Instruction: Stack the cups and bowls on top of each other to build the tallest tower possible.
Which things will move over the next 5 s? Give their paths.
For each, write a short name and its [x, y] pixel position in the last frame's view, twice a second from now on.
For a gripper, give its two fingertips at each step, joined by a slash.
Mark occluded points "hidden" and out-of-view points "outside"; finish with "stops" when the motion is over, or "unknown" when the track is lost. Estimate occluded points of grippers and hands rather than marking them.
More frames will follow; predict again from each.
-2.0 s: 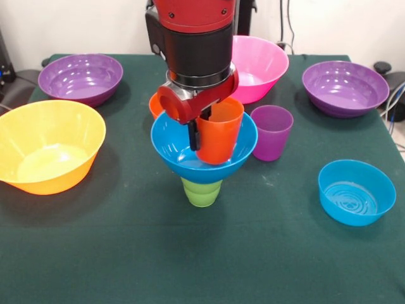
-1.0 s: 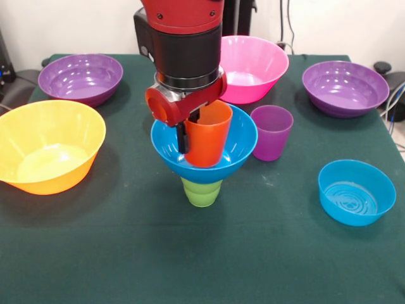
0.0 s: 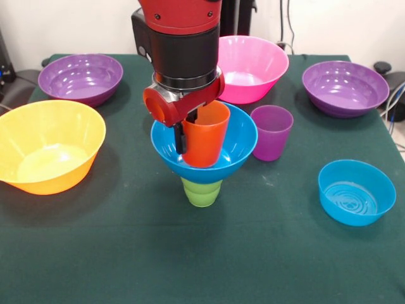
orange cup: [204, 134] [197, 142] [194, 143] stops
robot gripper: [180, 153]/[190, 148] [172, 158]/[198, 140] [171, 160]/[200, 141] [171, 160]/[200, 141] [168, 156]/[197, 138] [161, 149]/[192, 131] [157, 141]/[189, 125] [157, 135]/[190, 119] [160, 131]/[192, 115] [164, 127]/[191, 114] [171, 120]/[186, 114]

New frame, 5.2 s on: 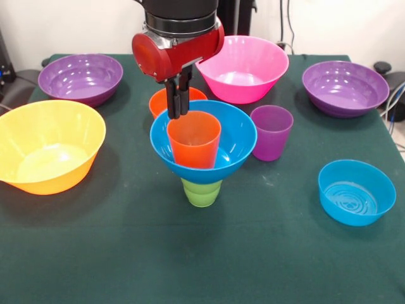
robot gripper: [173, 118]/[184, 114] [175, 116]/[185, 112] [177, 117]/[187, 113] [180, 118]/[190, 113] [181, 118]/[190, 114] [182, 120]/[191, 116] [187, 124]/[196, 120] [190, 124]/[199, 120] [190, 129]/[199, 124] [189, 132]/[198, 128] [191, 136]/[199, 131]

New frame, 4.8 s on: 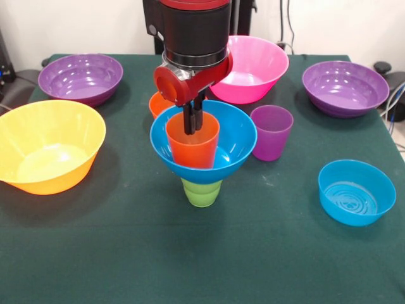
orange cup: [193, 143] [193, 143] [195, 140] [200, 136] stops
robot gripper: [189, 134]/[198, 129] [192, 138]/[200, 133] [193, 142]/[201, 137] [193, 145]/[201, 140] [193, 145]/[201, 140] [192, 145]/[201, 140] [192, 144]/[200, 139] [191, 143]/[200, 138] [192, 140]/[200, 135] [191, 133]/[200, 128] [192, 115]/[201, 111]

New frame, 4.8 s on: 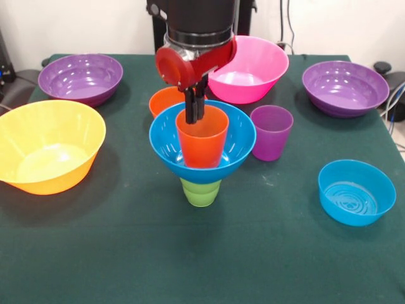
robot gripper: [190, 123]/[200, 118] [194, 97]/[204, 94] [185, 79]/[195, 75] [162, 56]/[172, 53] outside outside outside outside outside outside [134, 15]/[144, 13]

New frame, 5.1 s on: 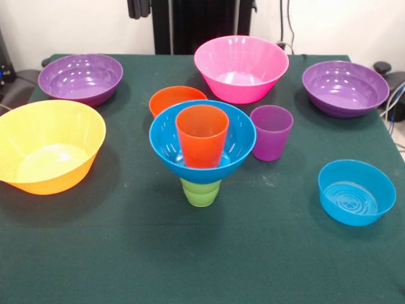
robot gripper: [134, 18]/[145, 16] [137, 29]/[147, 26] [120, 35]/[130, 34] [116, 39]/[126, 37] [120, 44]/[130, 43] [138, 60]/[147, 59] [149, 74]/[158, 72] [141, 76]/[150, 75] [126, 78]/[151, 74] [122, 80]/[151, 76] [116, 84]/[147, 82]

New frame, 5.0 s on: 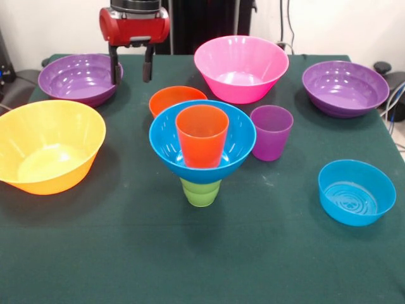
robot gripper: [116, 84]/[147, 82] [109, 88]/[142, 87] [103, 88]/[136, 88] [118, 98]/[151, 95] [120, 100]/[154, 97] [127, 105]/[159, 100] [137, 106]/[168, 101] [140, 104]/[168, 98] [131, 99]/[157, 94] [118, 102]/[145, 98] [107, 110]/[137, 107]

